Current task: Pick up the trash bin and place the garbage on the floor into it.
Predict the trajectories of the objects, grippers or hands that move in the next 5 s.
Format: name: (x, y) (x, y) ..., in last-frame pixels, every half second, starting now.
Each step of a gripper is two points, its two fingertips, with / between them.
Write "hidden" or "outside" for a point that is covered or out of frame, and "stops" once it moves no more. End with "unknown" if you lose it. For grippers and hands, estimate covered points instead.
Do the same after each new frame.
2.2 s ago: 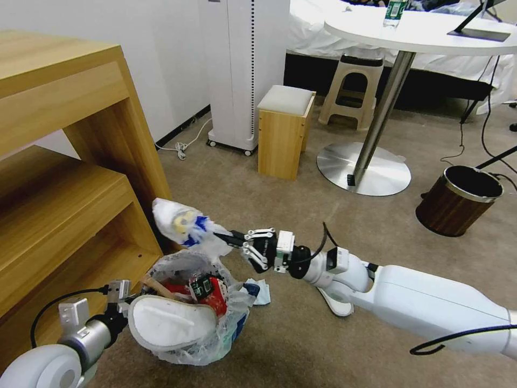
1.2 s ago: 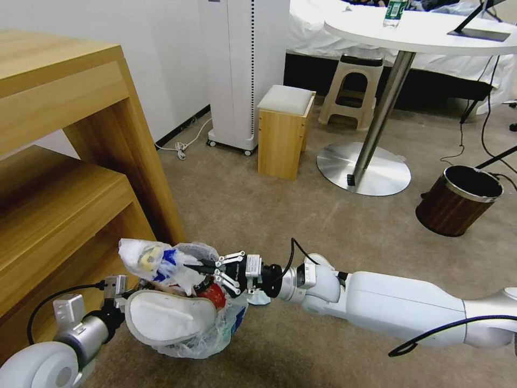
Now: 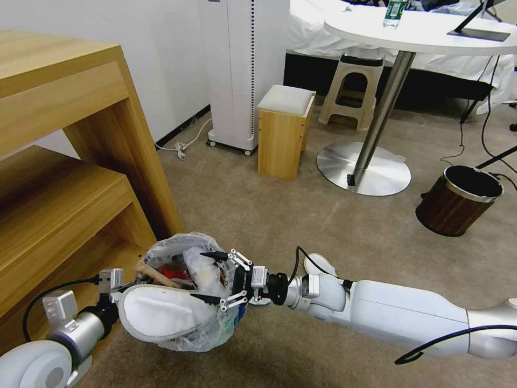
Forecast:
trash bin with plastic liner: (189, 293) (192, 298) (188, 295) (184, 289) (182, 288) (180, 286) (182, 288) (184, 290) (183, 289) (183, 295) (188, 310)
crumpled plastic wrapper: (204, 273) (203, 280) (200, 276) (193, 271) (191, 269) (189, 268) (191, 269) (192, 270) (190, 270) (191, 276) (195, 289)
white slipper: (329, 285) (329, 285) (329, 285) (329, 285) (329, 285) (329, 285) (329, 286) (330, 290) (331, 296) (334, 306) (338, 318)
white slipper: (166, 313) (167, 317) (163, 314) (155, 310) (153, 308) (151, 307) (152, 309) (153, 311) (153, 310) (152, 314) (156, 325)
light blue face mask: (255, 293) (255, 293) (255, 293) (255, 293) (255, 293) (255, 293) (255, 294) (254, 298) (255, 304) (255, 314) (256, 326)
robot's left gripper: (156, 273)/(156, 273) (155, 278)/(155, 278) (151, 276)/(151, 276) (144, 271)/(144, 271) (140, 267)/(140, 267) (139, 268)/(140, 268) (141, 269)/(141, 269) (142, 272)/(142, 272) (141, 270)/(141, 270) (141, 276)/(141, 276) (146, 290)/(146, 290)
robot's right gripper: (204, 256)/(195, 297) (215, 225)/(200, 271) (280, 179)/(256, 211) (353, 170)/(323, 193) (407, 186)/(373, 203) (415, 186)/(380, 202) (417, 187)/(381, 203) (417, 186)/(382, 202) (415, 186)/(380, 203) (412, 189)/(378, 205) (412, 192)/(379, 209)

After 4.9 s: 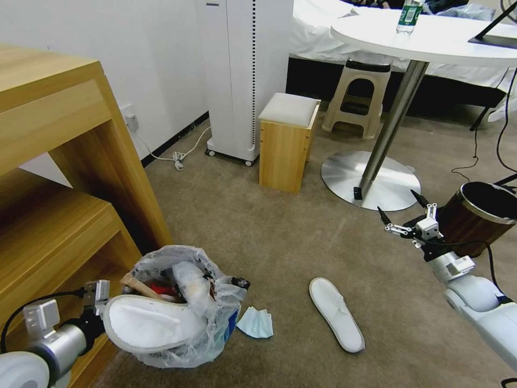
white slipper: (337, 315) (340, 326) (341, 331) stops
light blue face mask: (255, 323) (256, 334) (256, 339) stops
robot's right gripper: (411, 191)/(377, 208) (407, 194)/(375, 211) (398, 197)/(366, 216) (372, 224)/(350, 251) (344, 268)/(330, 298) (340, 278)/(324, 304) (343, 284)/(328, 309) (350, 292)/(335, 316) (349, 302)/(332, 324) (347, 305)/(330, 324) (338, 310)/(328, 321)

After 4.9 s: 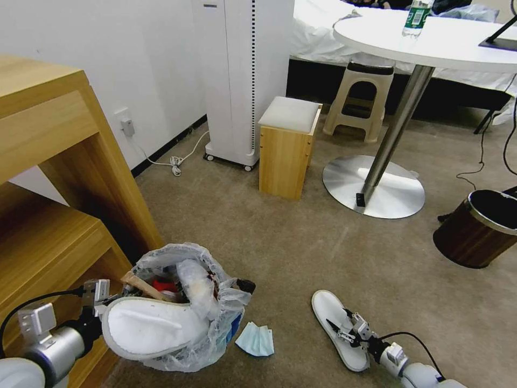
trash bin with plastic liner: (187, 309) (189, 307) (190, 306) (191, 313) (195, 320) (195, 321) (198, 322) (200, 322) (201, 323) (200, 322) (198, 319)
crumpled plastic wrapper: (197, 286) (198, 285) (199, 284) (199, 292) (202, 299) (203, 300) (206, 301) (209, 302) (211, 303) (211, 302) (209, 299)
white slipper: (341, 331) (342, 328) (343, 324) (342, 304) (345, 269) (339, 237) (313, 215) (288, 194) (244, 188) (196, 192) (160, 214)
white slipper: (154, 327) (155, 326) (156, 325) (158, 332) (162, 336) (163, 337) (167, 337) (170, 336) (172, 336) (172, 334) (170, 330)
robot's left gripper: (146, 285)/(146, 285) (147, 283)/(147, 283) (147, 283)/(148, 283) (147, 290)/(148, 290) (151, 296)/(151, 296) (151, 296)/(151, 296) (155, 299)/(155, 299) (160, 297)/(161, 297) (161, 298)/(162, 298) (162, 297)/(162, 297) (161, 294)/(161, 294)
robot's right gripper: (339, 308)/(328, 321) (334, 311)/(331, 315) (334, 308)/(334, 308) (333, 292)/(332, 293) (338, 256)/(338, 256) (337, 226)/(337, 227) (329, 204)/(329, 204) (292, 178)/(292, 178) (244, 177)/(244, 177) (197, 176)/(197, 177) (161, 200)/(161, 200)

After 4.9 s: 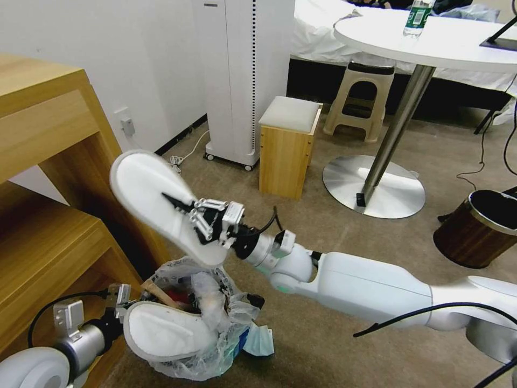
trash bin with plastic liner: (199, 319) (195, 318) (194, 315) (192, 310) (188, 305) (187, 301) (186, 298) (185, 297) (183, 296) (181, 296) (178, 297)
crumpled plastic wrapper: (209, 299) (210, 298) (209, 297) (208, 293) hidden hidden hidden hidden hidden (196, 272) (193, 272)
white slipper: (168, 208) (129, 237) (119, 256) (126, 257) (130, 255) (137, 257) (144, 261) (148, 266) (153, 271) (153, 274) (146, 275)
white slipper: (170, 331) (170, 327) (170, 325) (170, 323) (165, 319) (163, 315) (162, 314) (159, 314) (156, 315) (152, 316) (145, 319)
robot's left gripper: (162, 294)/(162, 294) (161, 291)/(161, 291) (160, 288)/(160, 288) (159, 282)/(160, 282) (156, 280)/(156, 280) (154, 277)/(154, 277) (155, 275)/(155, 275) (154, 271)/(154, 271) (152, 270)/(152, 270) (147, 275)/(148, 275) (138, 275)/(138, 275)
robot's right gripper: (168, 194)/(167, 194) (129, 224)/(128, 224) (114, 248)/(114, 249) (123, 250)/(123, 250) (128, 246)/(128, 246) (127, 251)/(127, 251) (137, 253)/(137, 254) (150, 240)/(140, 263) (169, 223)/(148, 273) (197, 173)/(169, 213) (279, 161)/(250, 186)

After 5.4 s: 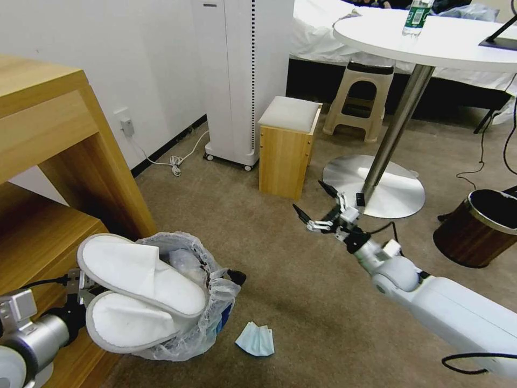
crumpled plastic wrapper: (190, 272) (191, 273) (191, 274) (192, 273) (192, 272) (191, 271) (191, 269) (191, 266) (191, 265) stops
robot's right gripper: (317, 180)/(292, 204) (337, 224)/(316, 249) (332, 272)/(317, 300) (330, 301)/(318, 331) (319, 315)/(306, 343) (302, 320)/(289, 349) (295, 327)/(283, 356) (284, 329)/(272, 357) (280, 337)/(268, 363) (279, 340)/(270, 367) (275, 336)/(266, 361)

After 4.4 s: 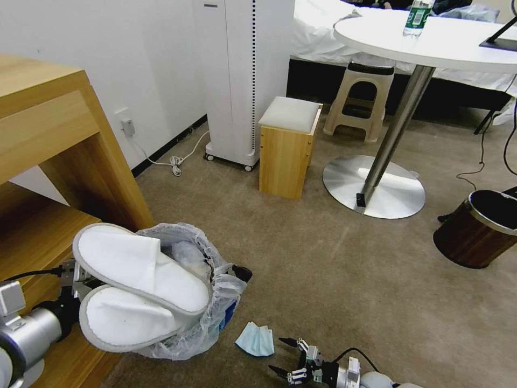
trash bin with plastic liner: (176, 292) (176, 290) (175, 289) (174, 287) (176, 287) (176, 288) (178, 295) (183, 306) (188, 316) (191, 321) (192, 323)
crumpled plastic wrapper: (191, 264) (191, 262) (190, 260) (190, 259) (191, 258) (191, 259) (193, 267) (198, 278) (203, 290) (205, 295) (206, 296)
white slipper: (141, 268) (139, 266) (138, 264) (137, 262) (138, 262) (140, 264) (144, 270) (151, 281) (159, 292) (163, 298) (165, 299)
white slipper: (137, 317) (135, 316) (133, 315) (132, 314) (132, 314) (134, 315) (138, 320) (145, 327) (151, 335) (155, 338) (157, 339)
light blue face mask: (256, 339) (256, 339) (256, 339) (255, 339) (254, 340) (258, 339) (266, 321) (272, 283) (279, 245) (265, 228) (237, 225)
robot's left gripper: (136, 266)/(136, 266) (135, 265)/(135, 265) (134, 263)/(134, 263) (134, 261)/(134, 261) (135, 260)/(135, 260) (135, 260)/(135, 260) (138, 269)/(138, 269) (149, 284)/(149, 284) (152, 291)/(152, 291) (156, 296)/(156, 296) (157, 297)/(157, 297)
robot's right gripper: (280, 341)/(271, 368) (275, 337)/(266, 362) (271, 336)/(262, 359) (259, 335)/(250, 354) (254, 341)/(250, 350) (257, 344)/(257, 344) (276, 331)/(276, 331) (287, 294)/(287, 294) (281, 249)/(281, 250) (286, 225)/(286, 225) (261, 219)/(260, 219)

